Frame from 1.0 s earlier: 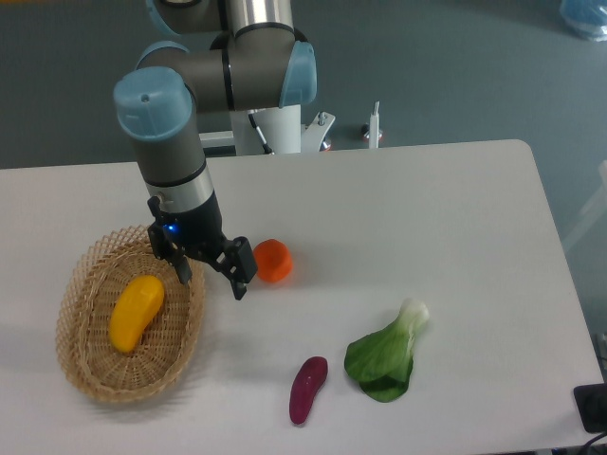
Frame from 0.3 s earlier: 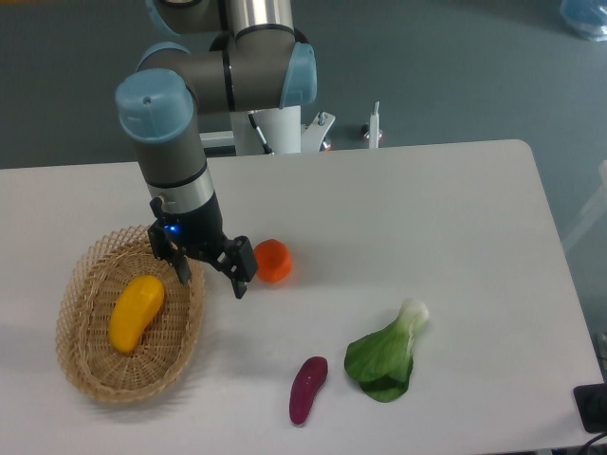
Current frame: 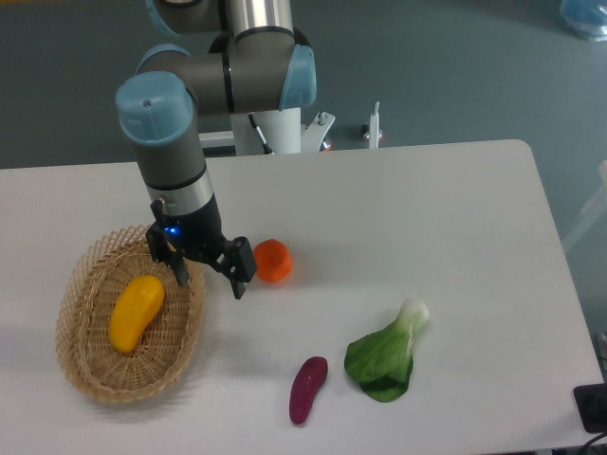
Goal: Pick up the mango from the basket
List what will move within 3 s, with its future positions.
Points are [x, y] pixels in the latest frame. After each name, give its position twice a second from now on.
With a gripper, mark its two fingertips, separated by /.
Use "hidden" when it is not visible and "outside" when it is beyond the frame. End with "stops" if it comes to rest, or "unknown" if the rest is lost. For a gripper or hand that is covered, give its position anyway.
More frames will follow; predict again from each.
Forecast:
yellow mango: [136, 312] [136, 312] [136, 312] [136, 312] [135, 312] [134, 315] [146, 322]
gripper: [239, 295]/[186, 283] [208, 288]/[159, 273] [182, 298]/[136, 282] [165, 299]/[122, 281] [157, 306]/[114, 287] [146, 306]/[126, 297] [152, 314]/[131, 305]

